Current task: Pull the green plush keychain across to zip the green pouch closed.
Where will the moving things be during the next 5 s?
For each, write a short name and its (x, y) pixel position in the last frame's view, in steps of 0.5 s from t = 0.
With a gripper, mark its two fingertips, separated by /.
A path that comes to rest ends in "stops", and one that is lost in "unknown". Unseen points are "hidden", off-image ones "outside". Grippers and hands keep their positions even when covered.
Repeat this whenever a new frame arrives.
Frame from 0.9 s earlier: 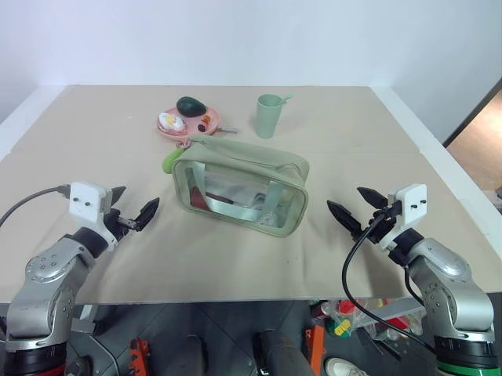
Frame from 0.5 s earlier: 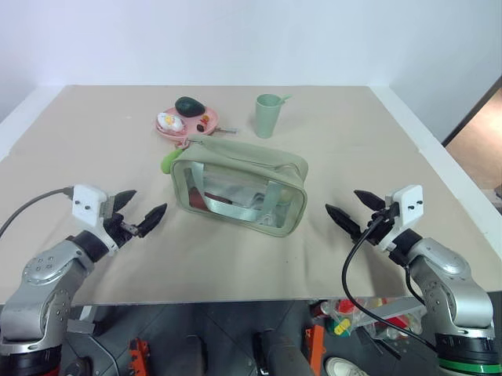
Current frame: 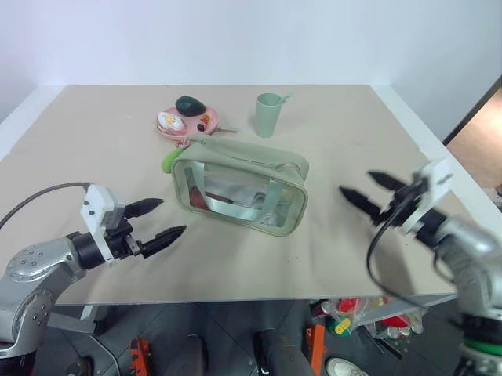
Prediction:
green pouch with clear window: (239, 185) (239, 185) (239, 186) (257, 183) (259, 186) stops
green plush keychain: (173, 158) (171, 160) (171, 160) (183, 175) (188, 175) (188, 176) (183, 168) (181, 164) (187, 142) (212, 127) (227, 141)
left gripper: (164, 201)/(187, 226) (211, 219)/(225, 257) (222, 221)/(235, 261) (225, 221)/(238, 261) (199, 190)/(219, 219) (169, 185)/(192, 195) (176, 175)/(186, 182) (177, 166)/(184, 173) (185, 140)/(190, 144) (201, 128)/(208, 139) (201, 149)/(211, 175)
right gripper: (367, 172)/(339, 186) (300, 178)/(285, 196) (286, 184)/(277, 194) (307, 171)/(300, 180) (308, 173)/(302, 183) (307, 172)/(301, 180) (307, 173)/(301, 181) (307, 174)/(301, 183) stops

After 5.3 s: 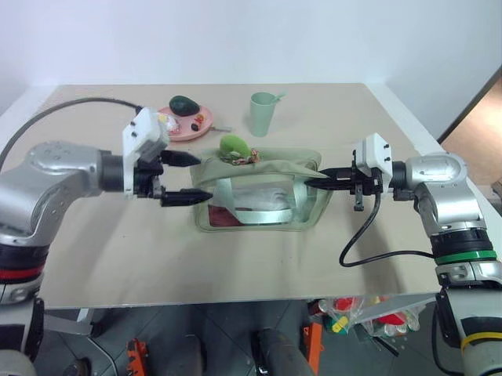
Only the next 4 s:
green pouch with clear window: (260, 189) (260, 189) (260, 187) (263, 187) (263, 188) (274, 186) (284, 182) (286, 178) (280, 179)
green plush keychain: (237, 149) (236, 149) (231, 147) (233, 149) (237, 149) (256, 131) (314, 125) (375, 131) hidden
left gripper: (202, 162)/(213, 196) (192, 169)/(207, 191) (198, 176)/(206, 184) (202, 180)/(209, 185) (203, 179)/(209, 184) (212, 174)/(218, 179) (221, 170)/(226, 175) (224, 167)/(230, 172) (222, 164)/(227, 168)
right gripper: (311, 175)/(304, 183) (309, 173)/(303, 182) (322, 135)/(315, 168) (262, 111)/(249, 146) (233, 126)/(223, 146) (251, 124)/(245, 135) (308, 118)/(303, 128) (363, 137)/(358, 144) (340, 175)/(336, 179)

